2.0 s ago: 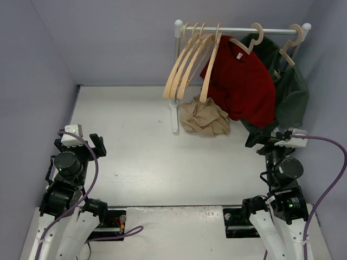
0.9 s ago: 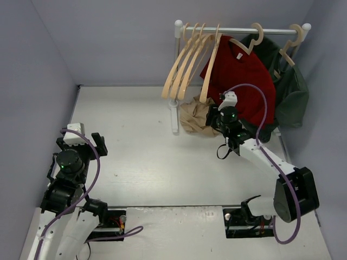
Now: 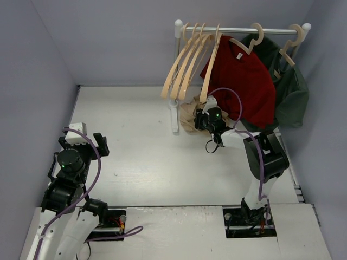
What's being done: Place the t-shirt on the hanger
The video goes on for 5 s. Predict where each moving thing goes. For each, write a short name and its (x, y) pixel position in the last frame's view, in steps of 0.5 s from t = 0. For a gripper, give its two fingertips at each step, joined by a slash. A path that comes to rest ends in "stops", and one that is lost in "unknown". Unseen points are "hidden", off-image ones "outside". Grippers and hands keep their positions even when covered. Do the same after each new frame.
tan t-shirt: (203, 116) (203, 118) (197, 153) (173, 163) (149, 173) (150, 174) stops
robot's left gripper: (85, 138)/(104, 136) (86, 138)/(104, 136) (83, 135)/(102, 133) (60, 134)/(81, 130) (80, 143)/(99, 140) (106, 145)/(122, 144) (141, 133)/(153, 134) (149, 139)/(161, 140) (150, 142)/(155, 142) (142, 138)/(142, 138) (128, 138)/(128, 138)
robot's right gripper: (196, 120)/(200, 119) (209, 110)/(209, 110) (180, 120)/(180, 120) (152, 111)/(152, 111) (186, 168)/(187, 167) (187, 163)/(195, 159) (197, 155)/(205, 152) (195, 158)/(204, 155) (193, 159)/(203, 155) (182, 156)/(189, 152) (173, 147)/(177, 144)

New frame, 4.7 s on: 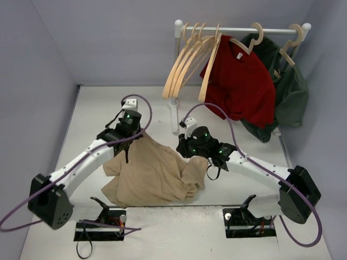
tan t-shirt: (151, 173) (150, 177) (150, 180) (149, 171) (147, 147) (139, 107) (149, 138) (155, 158) stops
robot's left gripper: (136, 130)/(136, 130) (125, 154)/(125, 154) (125, 165)/(125, 165) (126, 158)/(126, 158) (124, 117)/(124, 117) (93, 58)/(93, 58) (120, 129)/(120, 129) (132, 156)/(132, 156) (129, 161)/(134, 160) (118, 142)/(131, 141) (115, 130)/(128, 130)
robot's right gripper: (178, 149)/(179, 148) (171, 151)/(177, 146) (167, 162)/(175, 157) (172, 158)/(172, 158) (172, 117)/(172, 117) (179, 69)/(179, 69) (177, 138)/(177, 138) (184, 168)/(184, 168) (186, 150)/(197, 145) (199, 93)/(221, 95) (199, 72)/(218, 77)

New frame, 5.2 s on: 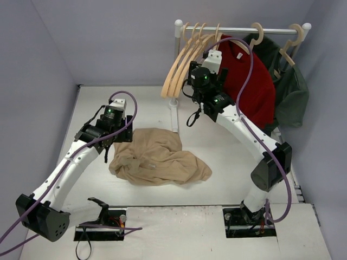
beige hanger: (212, 61) (212, 61) (215, 60) (223, 61) (222, 81) (222, 102) (223, 112) (225, 106) (221, 125) (216, 133) (213, 136)
robot's left gripper: (116, 135)/(128, 135) (113, 136)/(126, 136) (113, 136)/(126, 136) (113, 136)/(126, 136) (114, 136)/(127, 137) (114, 140)/(127, 140) (114, 145)/(126, 145) (114, 145)/(127, 145) (126, 151)/(137, 152) (133, 157)/(143, 159) (135, 160)/(143, 162)
robot's right gripper: (198, 74)/(216, 78) (204, 76)/(213, 78) (212, 75)/(214, 75) (220, 70)/(223, 71) (225, 102)/(228, 101) (227, 134)/(229, 133) (232, 134)/(234, 134) (233, 128)/(236, 127) (230, 147)/(232, 146) (222, 152)/(224, 152) (221, 153)/(223, 152)

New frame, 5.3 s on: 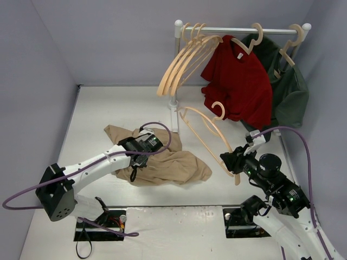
tan t-shirt: (156, 159) (155, 158) (154, 156) (153, 155) (153, 153) (152, 149) (146, 141) (142, 139) (140, 139) (135, 133) (128, 122)
beige hanger: (213, 136) (199, 141) (187, 144) (179, 146) (173, 144) (167, 138) (165, 126) (164, 122) (161, 122) (156, 117) (155, 104)
robot's left gripper: (135, 162)/(136, 162) (132, 145)/(132, 145) (127, 131)/(127, 131) (129, 130)/(129, 130) (131, 130)/(131, 130) (131, 114)/(131, 114) (132, 101)/(132, 101) (116, 95)/(116, 95) (122, 96)/(122, 96) (133, 89)/(133, 89) (142, 80)/(142, 80)
robot's right gripper: (220, 153)/(222, 153) (211, 156)/(213, 155) (203, 160)/(204, 158) (199, 160)/(200, 158) (198, 160)/(199, 158) (191, 151)/(191, 150) (187, 141)/(188, 139) (189, 136)/(190, 134) (182, 140)/(183, 138) (177, 132)/(178, 130) (176, 121)/(177, 119)

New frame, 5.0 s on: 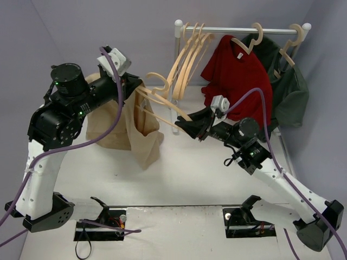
tan t-shirt: (128, 121) (133, 128) (133, 128) (133, 133) (131, 138) (130, 140) (128, 143) (128, 145) (127, 146) stops
beige hanger: (155, 103) (156, 110) (157, 108) (154, 116) (149, 124) (147, 126) (146, 130) (145, 133) (145, 133) (143, 130) (140, 127)
robot's left gripper: (142, 80)/(142, 80) (155, 93)/(155, 93) (142, 90)/(151, 101) (128, 90)/(138, 101) (127, 108)/(131, 120) (133, 115)/(135, 126) (136, 124)/(136, 127) (135, 127)/(136, 130) (135, 131)/(135, 132) (134, 129)/(134, 130) (131, 127)/(131, 128)
robot's right gripper: (176, 121)/(177, 119) (177, 126)/(178, 124) (179, 123)/(180, 121) (177, 131)/(178, 129) (176, 135)/(177, 133) (176, 137)/(176, 135) (175, 139)/(175, 137) (175, 140)/(175, 138) (175, 138)/(176, 133) (187, 123)/(199, 108) (183, 139)/(192, 133)

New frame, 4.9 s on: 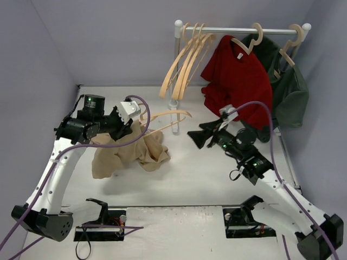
tan t-shirt: (128, 148) (128, 148) (128, 149) (130, 152) (138, 153) (142, 149) (146, 138) (151, 125) (155, 149) (154, 148) (157, 151)
beige hanger: (140, 127) (139, 125) (138, 124) (140, 130) (145, 139) (147, 137) (150, 124) (154, 107) (154, 136) (156, 133) (160, 140)
robot's left gripper: (131, 129)/(132, 130) (129, 127)/(130, 128) (130, 129)/(130, 130) (130, 135)/(131, 136) (132, 143)/(133, 144) (133, 141)/(134, 142) (141, 126)/(142, 127) (145, 105)/(146, 106) (146, 139)/(147, 140) (148, 134)/(149, 135) (151, 143)/(152, 144)
robot's right gripper: (189, 132)/(198, 126) (165, 149)/(175, 147) (160, 141)/(167, 141) (178, 139)/(178, 139) (194, 127)/(194, 127) (200, 121)/(200, 121) (197, 105)/(197, 105) (190, 83)/(190, 83) (193, 111)/(193, 111) (178, 123)/(178, 123) (169, 131)/(172, 124)

